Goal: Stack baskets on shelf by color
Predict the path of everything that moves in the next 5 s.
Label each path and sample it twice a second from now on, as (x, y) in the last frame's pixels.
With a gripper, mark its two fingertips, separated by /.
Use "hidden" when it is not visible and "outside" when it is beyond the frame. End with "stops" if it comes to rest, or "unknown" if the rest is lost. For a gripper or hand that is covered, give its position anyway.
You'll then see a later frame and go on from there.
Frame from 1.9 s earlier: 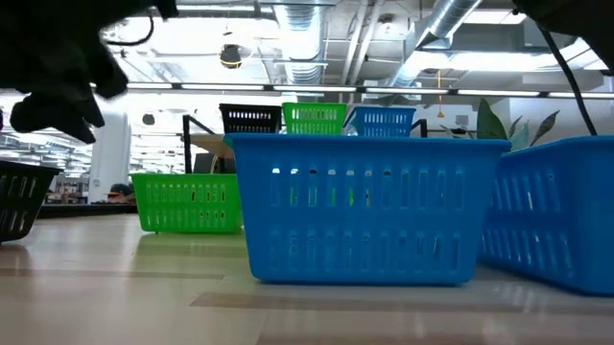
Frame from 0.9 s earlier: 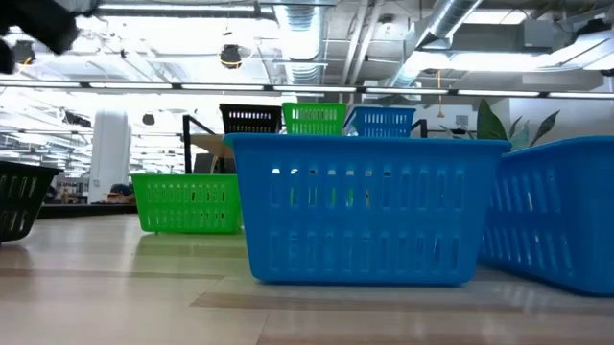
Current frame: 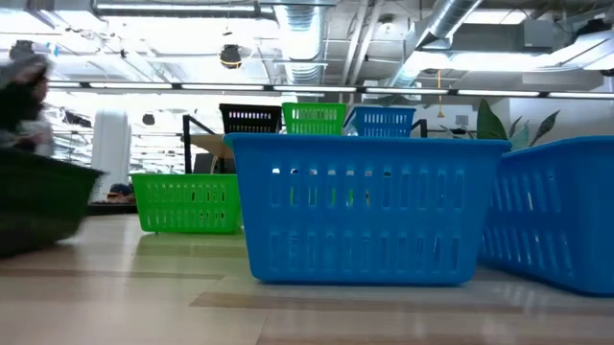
black plastic basket: (29, 202) (82, 206) (82, 206) (82, 206) (82, 206) (82, 206) (90, 186) (130, 85) (203, 9) (248, 64) (254, 97)
robot's right gripper: outside outside outside/(63, 3) outside/(56, 136) (11, 139)/(72, 148) (13, 140)/(73, 148) (3, 181)/(65, 181) (85, 189)/(88, 189) outside (258, 61)/(258, 61) (263, 93)/(263, 93)

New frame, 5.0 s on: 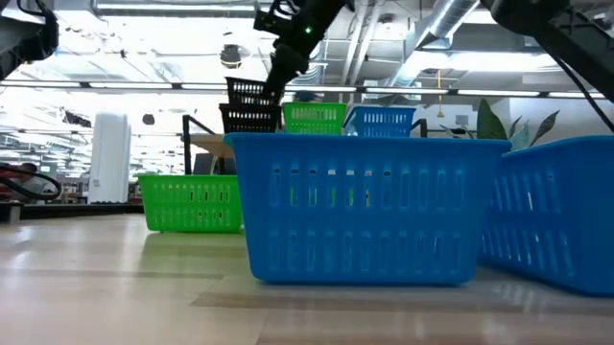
black plastic basket: (254, 97) (252, 98) (252, 101) (252, 107) (252, 113) (251, 119) stops
green plastic basket: (312, 203) (312, 203) (312, 203) (312, 203) (312, 203) (312, 203) (312, 203) (312, 203) (312, 153) (321, 49) (323, 41)
robot's right gripper: (263, 93)/(263, 93) (261, 97)/(261, 97) (261, 98)/(262, 97) (262, 98)/(263, 96) (283, 61)/(283, 70) (301, 112)/(297, 124) (292, 169)/(292, 174) (294, 205)/(296, 204) (304, 177)/(304, 177) (313, 3)/(313, 4) (327, 16)/(327, 16)

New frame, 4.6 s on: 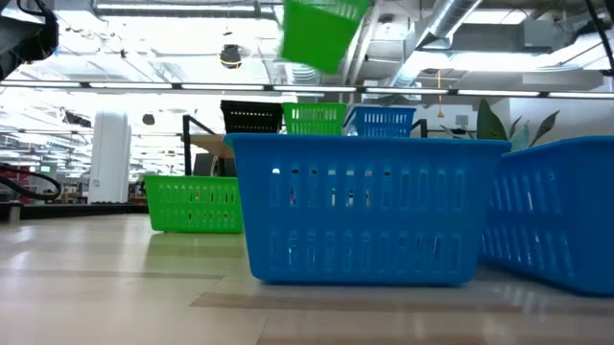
green plastic basket: (323, 27) (323, 48) (314, 101) (313, 102) (314, 96) (317, 85) (318, 83) (317, 87) (317, 88) (317, 103) (313, 120)
robot's right gripper: outside (320, 32)/(320, 32) (311, 100)/(311, 100) (311, 98)/(311, 98) (311, 93)/(311, 93) (316, 78)/(316, 78) (315, 78)/(315, 78) (314, 83)/(314, 84) (314, 83)/(314, 84) (314, 93)/(314, 94) (308, 106)/(308, 107)

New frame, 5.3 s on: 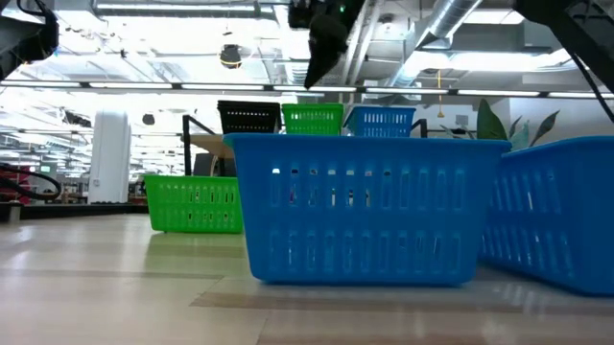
green plastic basket: (199, 204) (199, 204) (199, 204) (201, 203) (208, 140) (242, 54) (316, 73) (316, 105) (314, 103) (313, 109) (312, 115)
robot's right gripper: (306, 93)/(306, 94) (261, 65)/(262, 68) (205, 152)/(209, 154) (202, 200)/(206, 197) (203, 171)/(204, 171) outside (310, 47)/(311, 47) (313, 95)/(313, 94) (315, 94)/(315, 94) (314, 95)/(314, 95) (323, 57)/(326, 60)

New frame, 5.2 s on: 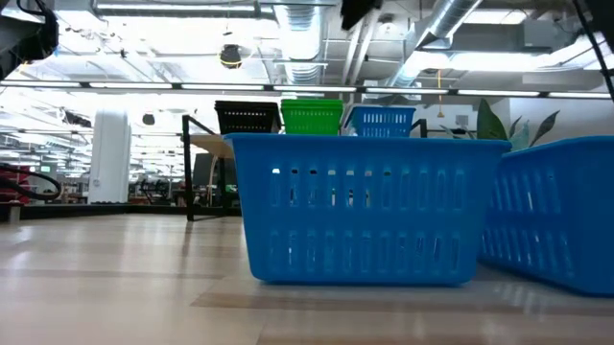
blue plastic basket: (568, 214) (568, 214) (568, 214) (568, 214) (568, 214) (568, 214) (568, 214) (539, 175) (459, 106) (379, 37) (374, 74)
robot's right gripper: (341, 27)/(343, 38) outside outside/(510, 19) (580, 21)/(557, 49) outside/(565, 71) outside outside outside (414, 39)/(414, 39) (377, 39)/(377, 39) (376, 75)/(376, 75)

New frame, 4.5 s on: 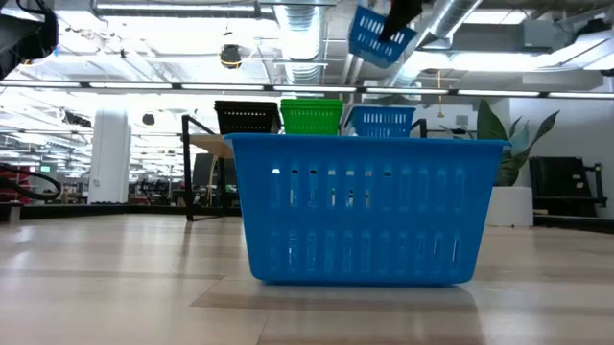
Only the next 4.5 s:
blue plastic basket: (379, 37) (374, 74) (383, 100) (384, 99) (381, 101) (378, 111) (379, 122) stops
robot's right gripper: (377, 39)/(377, 39) (376, 75)/(376, 75) (387, 104)/(387, 103) (389, 102)/(388, 102) (389, 103)/(387, 102) (386, 101)/(383, 100) (386, 101)/(383, 99) (383, 76)/(383, 79) (351, 43)/(348, 62) (341, 52)/(332, 86)

